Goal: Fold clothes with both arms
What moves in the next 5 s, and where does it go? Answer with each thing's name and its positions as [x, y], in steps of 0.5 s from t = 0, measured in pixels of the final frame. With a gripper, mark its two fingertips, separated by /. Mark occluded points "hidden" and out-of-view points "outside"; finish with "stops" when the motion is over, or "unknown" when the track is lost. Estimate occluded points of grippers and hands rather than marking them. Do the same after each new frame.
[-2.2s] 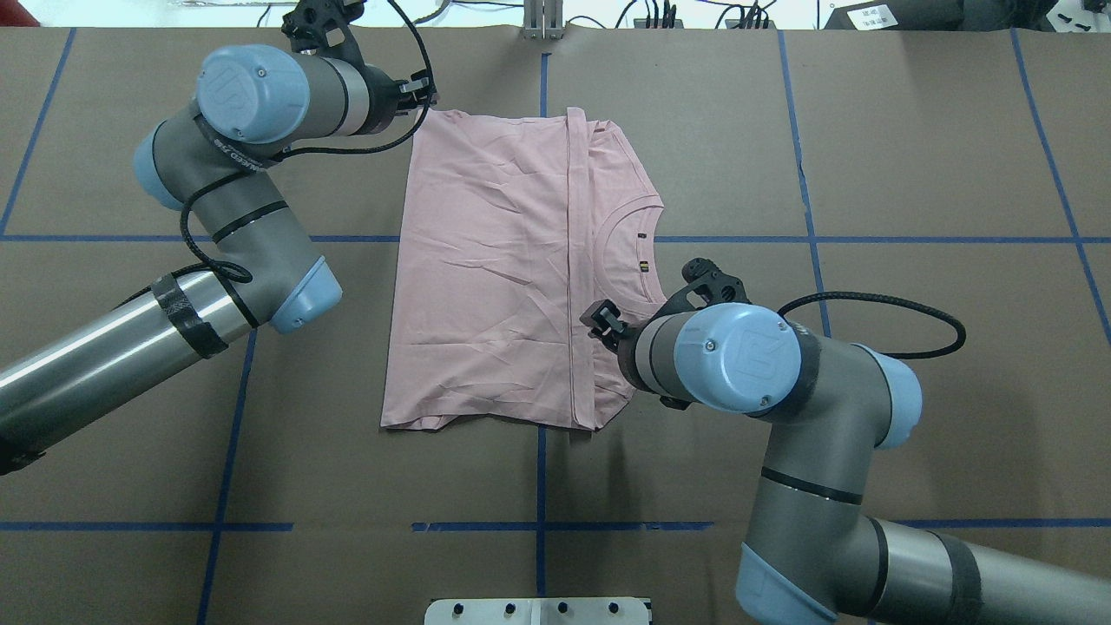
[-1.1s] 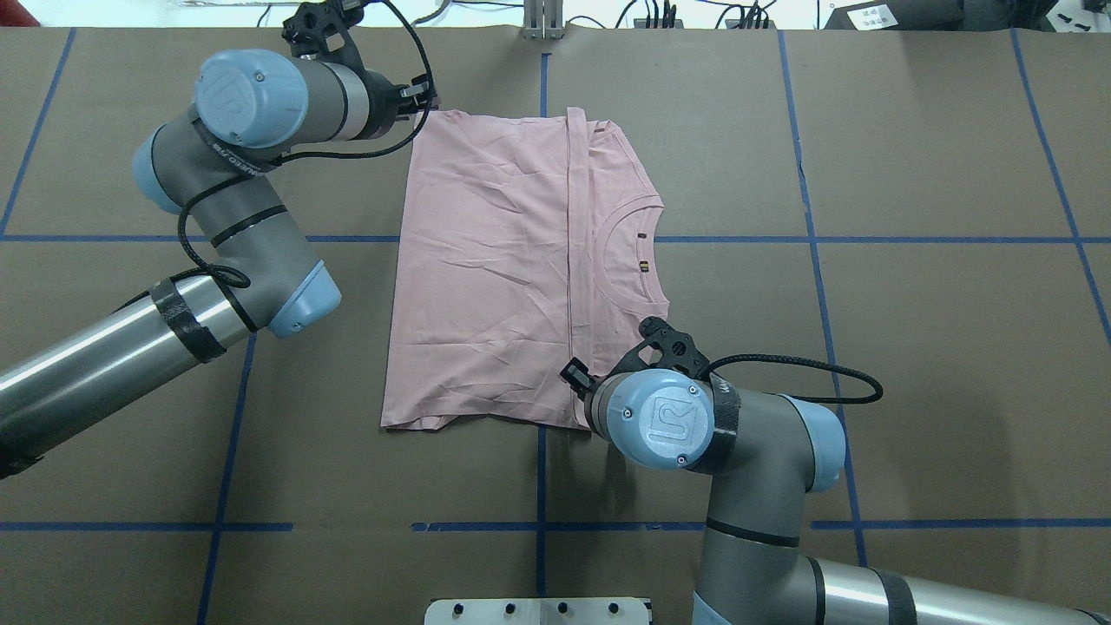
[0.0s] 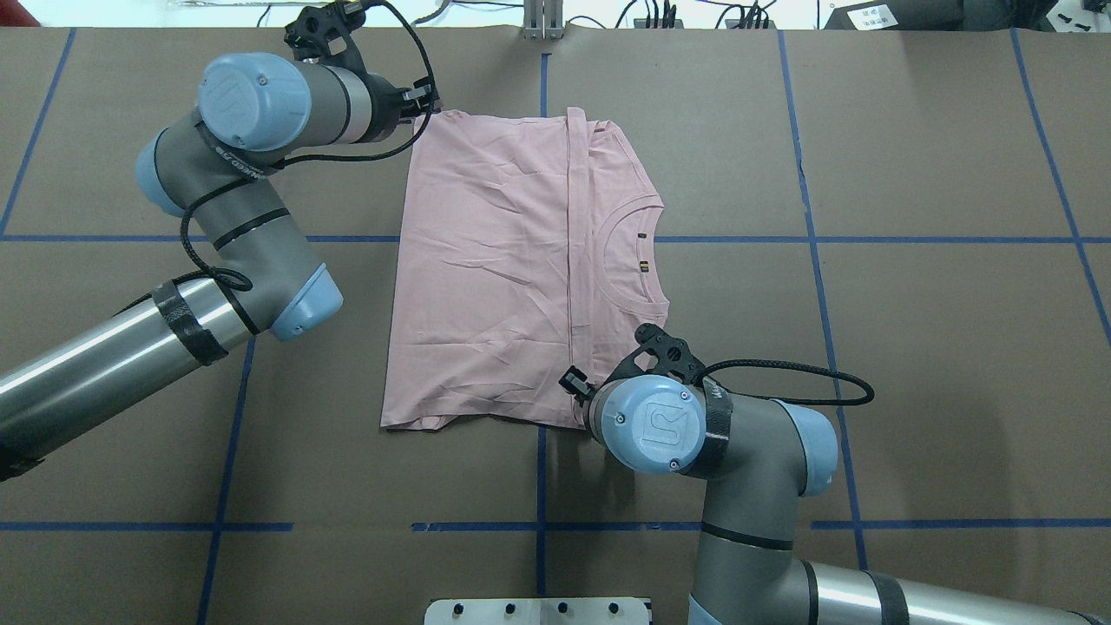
pink shirt: [517, 269] [517, 269] [517, 269] [524, 284] [530, 293] stops
robot's left gripper: [410, 116]/[437, 105] [411, 116]/[438, 105] [413, 119]/[440, 107] [406, 169]/[433, 155] [389, 306]/[420, 290] [398, 410]/[432, 392] [393, 446]/[430, 426] [391, 451]/[427, 432] [390, 454]/[426, 435] stops
robot's right gripper: [581, 394]/[615, 423] [588, 408]/[588, 408] [586, 406]/[587, 407] [600, 416]/[601, 417] stops

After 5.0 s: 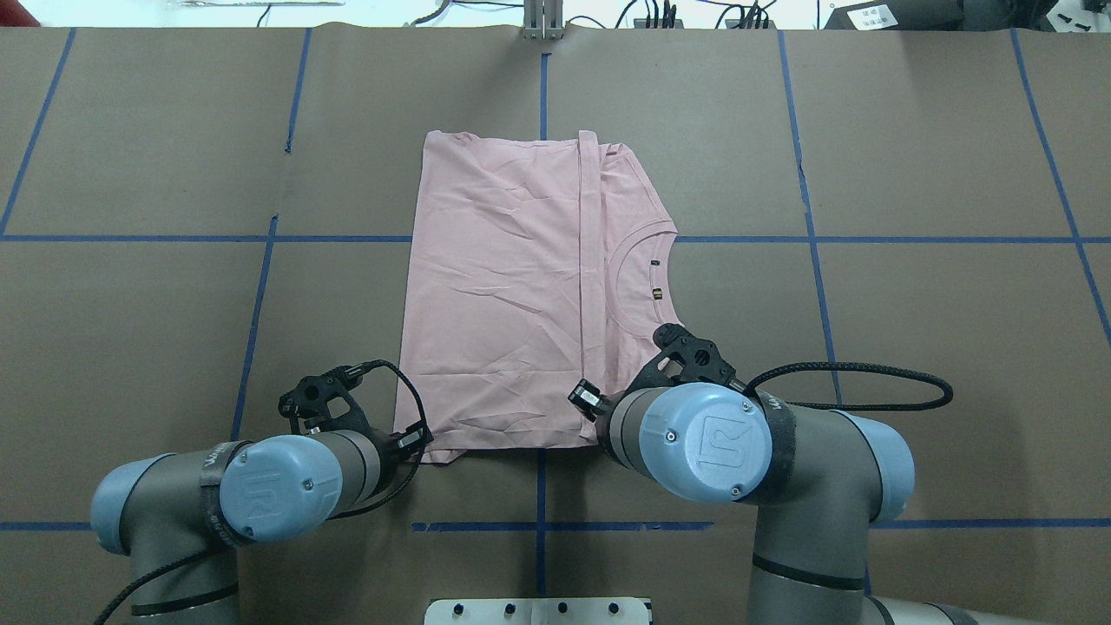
pink shirt: [531, 297] [531, 297] [531, 298] [551, 336] [564, 324] [569, 296] [570, 286] [570, 274] [571, 263] stops
robot's left gripper: [386, 458]/[420, 440] [391, 457]/[417, 443] [411, 450]/[412, 449] [414, 463]/[415, 462] [430, 425]/[431, 424] [432, 269]/[433, 268] [437, 243]/[438, 242] [427, 158]/[432, 156] [387, 112]/[422, 103] [261, 100]/[295, 100] outside/[56, 74]
robot's right gripper: [602, 422]/[602, 422] [602, 422]/[602, 422] [602, 422]/[603, 422] [627, 450]/[628, 450] [651, 384]/[652, 384] [644, 247]/[645, 247] [642, 213]/[643, 214] [633, 135]/[640, 141] [682, 64]/[722, 91] [851, 77]/[910, 96] [1100, 97]/outside

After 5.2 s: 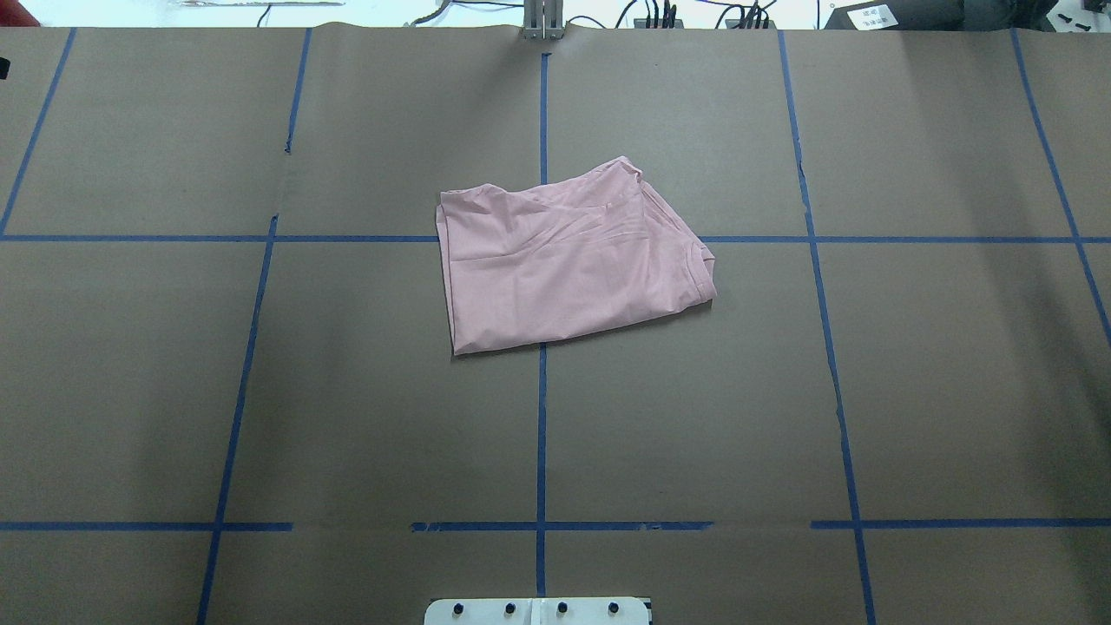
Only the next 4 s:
robot's left gripper: outside/[2, 74] outside outside outside outside outside outside outside outside

